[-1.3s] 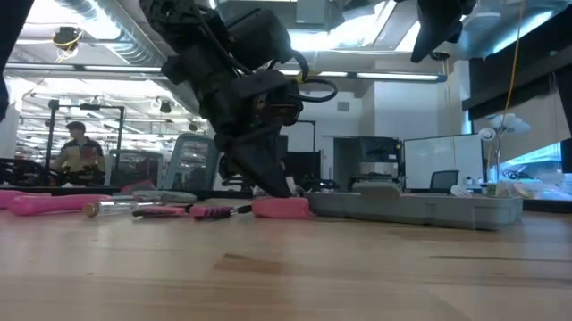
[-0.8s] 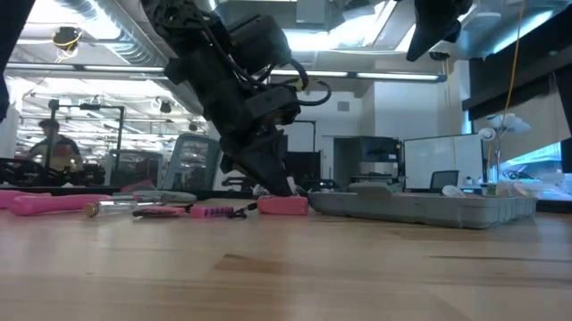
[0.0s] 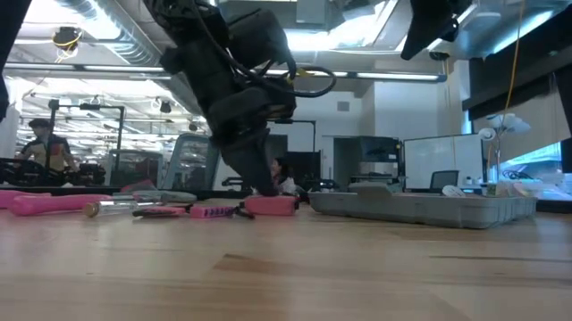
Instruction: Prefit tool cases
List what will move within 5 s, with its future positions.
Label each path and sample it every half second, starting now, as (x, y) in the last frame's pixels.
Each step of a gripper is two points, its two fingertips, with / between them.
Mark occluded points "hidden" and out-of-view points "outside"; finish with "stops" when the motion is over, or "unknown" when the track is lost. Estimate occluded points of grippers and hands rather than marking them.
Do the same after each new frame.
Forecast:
pink tape measure: (271, 205) (271, 206) (271, 206) (272, 207) (269, 208) (266, 208) (263, 209) (260, 209) stops
robot's left gripper: (260, 211)/(260, 211) (267, 203)/(267, 203) (264, 203)/(264, 203) (264, 203)/(264, 203) (272, 200)/(272, 200) (254, 205)/(254, 205) (252, 196)/(253, 194) (257, 179)/(260, 175) (302, 150)/(302, 150) (332, 177)/(332, 177) (361, 191)/(361, 191)
robot's right gripper: (404, 59)/(404, 59) (402, 59)/(402, 59) (399, 57)/(399, 57) (399, 57)/(399, 57) (398, 57)/(398, 57) (398, 57)/(398, 57) (399, 57)/(399, 57) (408, 56)/(408, 56) (463, 128)/(463, 128) (443, 177)/(443, 177) (464, 194)/(464, 194)

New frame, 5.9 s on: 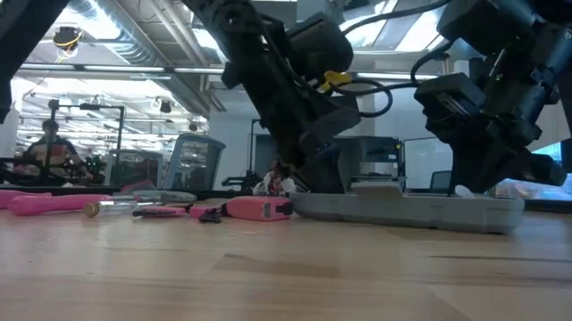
pink tape measure: (258, 209) (254, 208) (254, 208) (254, 208) (236, 208) stops
gray plastic tool case: (408, 210) (411, 211) (411, 211) (411, 211) (397, 211) (433, 212) (445, 211) (438, 212) (439, 212) (444, 213) (448, 214)
pink bit holder: (206, 212) (205, 212) (205, 212) (205, 212) (192, 211) stops
pink and black utility knife: (161, 212) (161, 212) (161, 212) (161, 212) (149, 211) stops
robot's left gripper: (341, 216)/(341, 216) (330, 184)/(330, 184) (333, 177)/(333, 177) (336, 194)/(336, 194) (326, 208)/(326, 208) (371, 184)/(371, 184) (406, 137)/(406, 137) (332, 148)/(332, 148) (336, 200)/(336, 200) (366, 215)/(366, 215) (395, 216)/(395, 216)
robot's right gripper: (450, 209)/(450, 209) (463, 207)/(463, 207) (447, 202)/(447, 202) (439, 196)/(439, 196) (413, 212)/(413, 212) (418, 215)/(418, 215) (410, 207)/(410, 207) (419, 189)/(419, 189) (407, 170)/(409, 175) (418, 174)/(432, 195) (428, 192)/(442, 205)

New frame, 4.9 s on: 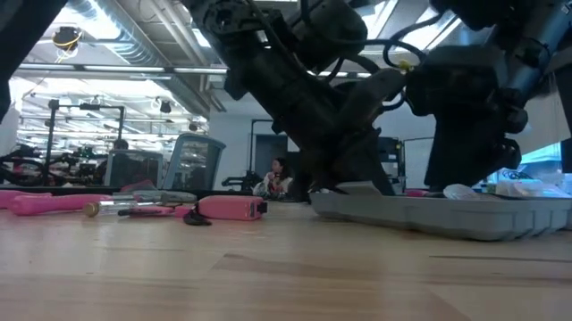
gray plastic tool case: (449, 214) (444, 213) (451, 212) (459, 211) (463, 211) stops
pink and black utility knife: (147, 211) (147, 211) (147, 211) (147, 211) (147, 211) (147, 211) (147, 211) (143, 211) (138, 211) stops
pink-handled pliers: (429, 195) (426, 195) (431, 197) (442, 196) (444, 157) (387, 123) (331, 156) (301, 180) (290, 197) (281, 210) (281, 210)
robot's left gripper: (394, 215)/(394, 215) (338, 178)/(338, 178) (330, 200)/(330, 200) (323, 212)/(323, 212) (331, 178)/(331, 178) (298, 62)/(298, 62) (254, 9)/(254, 9) (244, 13)/(244, 13) (243, 14)/(243, 14) (239, 19)/(239, 19) (259, 58)/(259, 58)
robot's right gripper: (426, 188)/(439, 202) (423, 194)/(438, 207) (417, 198)/(432, 206) (439, 227)/(443, 228) (428, 176)/(431, 177) (338, 90)/(341, 96) (260, 122)/(263, 129) (286, 158)/(290, 163) (272, 165)/(285, 182) (263, 148)/(298, 186) (425, 96)/(448, 109)

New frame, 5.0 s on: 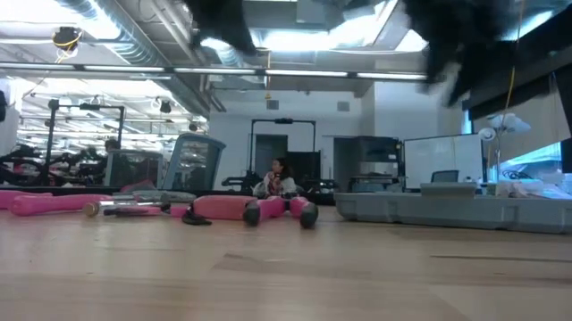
gray plastic tool case: (465, 211) (465, 211) (463, 211) (457, 210) (452, 209) (456, 209) (460, 209) (462, 209) (464, 209) (466, 210) (470, 210)
black tape roll: hidden hidden hidden hidden hidden hidden (526, 165) (445, 168) (365, 172) (325, 178) (343, 187)
robot's left gripper: (259, 58)/(259, 58) (348, 157)/(348, 157) (352, 167)/(352, 167) (344, 189)/(344, 189) (348, 172)/(348, 172) (341, 126)/(341, 126) (340, 122)/(340, 122) (339, 81)/(339, 81) (296, 8)/(296, 8) (285, 24)/(285, 24) (285, 24)/(285, 24)
robot's right gripper: (425, 96)/(448, 109) (512, 148)/(551, 160) (493, 168)/(539, 185) (481, 211)/(531, 223) (502, 210)/(503, 210) (538, 173)/(538, 173) (547, 166)/(547, 166) (375, 110)/(375, 110) (290, 145)/(290, 145) (324, 183)/(324, 183) (338, 190)/(338, 190)

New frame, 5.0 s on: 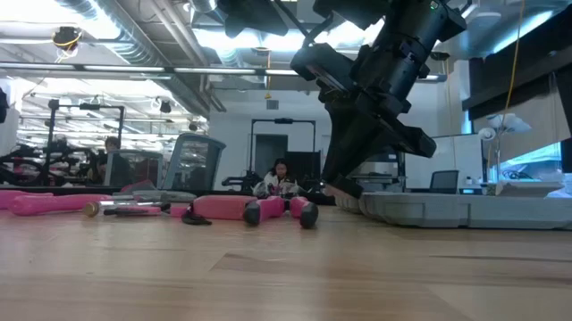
black tape roll: (343, 187) (331, 203) (332, 210) stops
robot's left gripper: (285, 24)/(285, 24) (283, 26)/(283, 26) (282, 27)/(282, 27) (248, 11)/(248, 11) outside outside (174, 36)/(174, 36) (172, 32)/(172, 32) (170, 51)/(170, 50) (146, 91)/(150, 79) (146, 93)/(151, 79)
robot's right gripper: (338, 190)/(338, 190) (327, 185)/(337, 191) (326, 184)/(345, 195) (386, 117)/(387, 118) (346, 37)/(346, 38) (387, 15)/(387, 15) (387, 28)/(387, 28) (388, 25)/(388, 25) (379, 14)/(379, 14) (321, 104)/(330, 115) (329, 166)/(331, 170)

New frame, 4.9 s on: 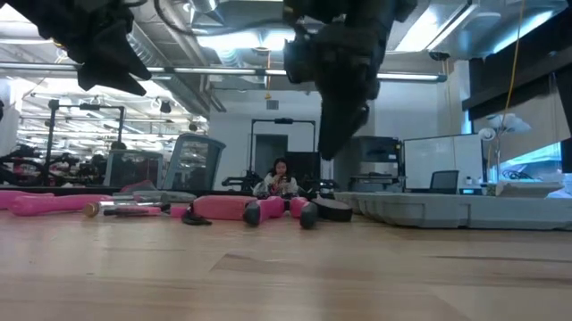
black tape roll: (332, 210) (330, 200) (328, 191) (382, 185) (475, 182) (567, 179) hidden hidden hidden hidden hidden
robot's left gripper: (146, 92)/(151, 79) (146, 93)/(153, 80) (146, 93)/(153, 80) (143, 96)/(149, 84) (142, 98)/(148, 86) (147, 105)/(154, 94) (150, 108)/(157, 98) (149, 109)/(156, 99) (170, 115)/(175, 108) (306, 132)/(306, 132) (407, 175)/(407, 175)
robot's right gripper: (323, 152)/(326, 160) (328, 193)/(327, 194) (332, 215)/(332, 215) (350, 138)/(350, 138) (536, 160)/(536, 160) outside (565, 195)/(564, 195) (560, 181)/(560, 180) (543, 180)/(543, 180) (479, 83)/(479, 83) (474, 77)/(474, 77)

